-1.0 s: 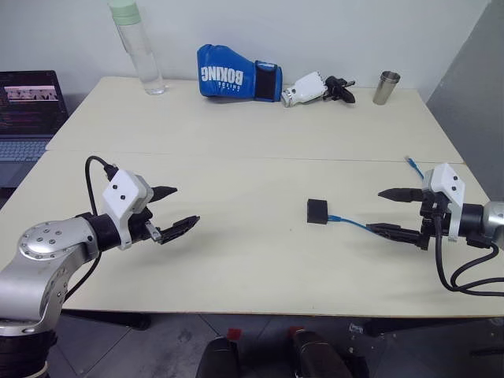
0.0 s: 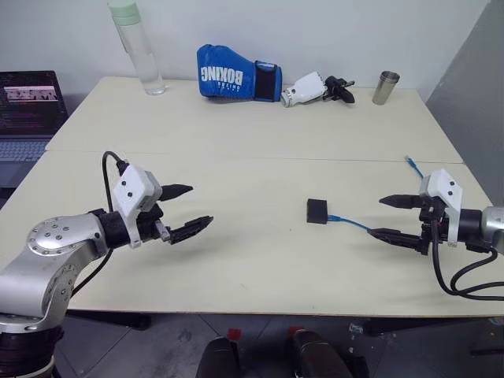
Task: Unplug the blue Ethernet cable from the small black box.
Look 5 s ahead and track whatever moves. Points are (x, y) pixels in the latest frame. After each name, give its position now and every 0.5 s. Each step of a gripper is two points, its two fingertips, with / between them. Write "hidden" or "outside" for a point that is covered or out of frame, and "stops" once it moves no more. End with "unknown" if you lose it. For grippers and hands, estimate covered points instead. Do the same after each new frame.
small black box: (317, 211) (317, 211) (317, 211) (315, 213) (284, 189) (262, 192) (257, 195) (256, 195) (255, 202) (257, 207) (257, 209)
blue Ethernet cable: (395, 210) (395, 210) (395, 210) (392, 212) (370, 196) (353, 196) (349, 198) (348, 198) (346, 200) (346, 203) (346, 205)
left gripper: (193, 187)/(213, 217) (222, 202)/(236, 235) (247, 217)/(256, 253) (246, 217)/(254, 252) (241, 203)/(251, 224) (249, 191)/(261, 209) (257, 193)/(266, 204) (257, 195)/(263, 202) (254, 202)/(258, 210) (254, 205)/(256, 217) (254, 206)/(256, 219)
right gripper: (379, 201)/(367, 231) (357, 205)/(348, 232) (335, 208)/(329, 231) (328, 217)/(327, 224) (299, 189)/(299, 195) (278, 192)/(280, 200) (273, 195)/(276, 203) (272, 194)/(274, 202) (278, 202)/(280, 218) (278, 202)/(276, 217) (274, 208)/(272, 224)

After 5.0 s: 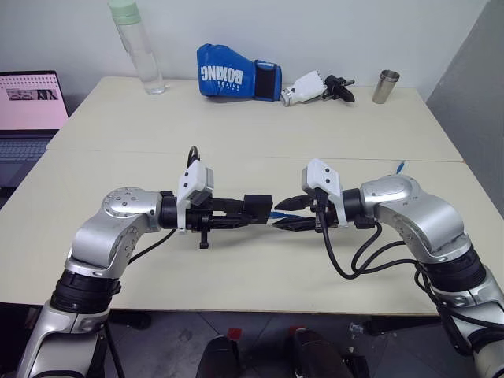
small black box: (257, 209) (258, 213) (258, 213) (258, 213) (246, 209) (235, 206) (235, 195) (204, 170) (194, 174) stops
blue Ethernet cable: (346, 205) (347, 207) (347, 209) (346, 210) (352, 202) (357, 195) (356, 191) stops
left gripper: (254, 206)/(256, 219) (254, 209)/(255, 222) (254, 210)/(255, 224) (254, 210)/(255, 224) (243, 207)/(245, 220) (231, 204)/(235, 216) (232, 194)/(237, 204) (200, 171)/(208, 178) (187, 174)/(203, 181) (181, 178)/(207, 187) (180, 180)/(206, 190)
right gripper: (274, 208)/(272, 224) (272, 202)/(269, 225) (272, 206)/(270, 229) (271, 215)/(269, 224) (285, 195)/(284, 202) (300, 175)/(299, 179) (310, 151)/(296, 163) (287, 164)/(272, 189) (279, 175)/(265, 203) (281, 178)/(267, 204) (283, 180)/(269, 206)

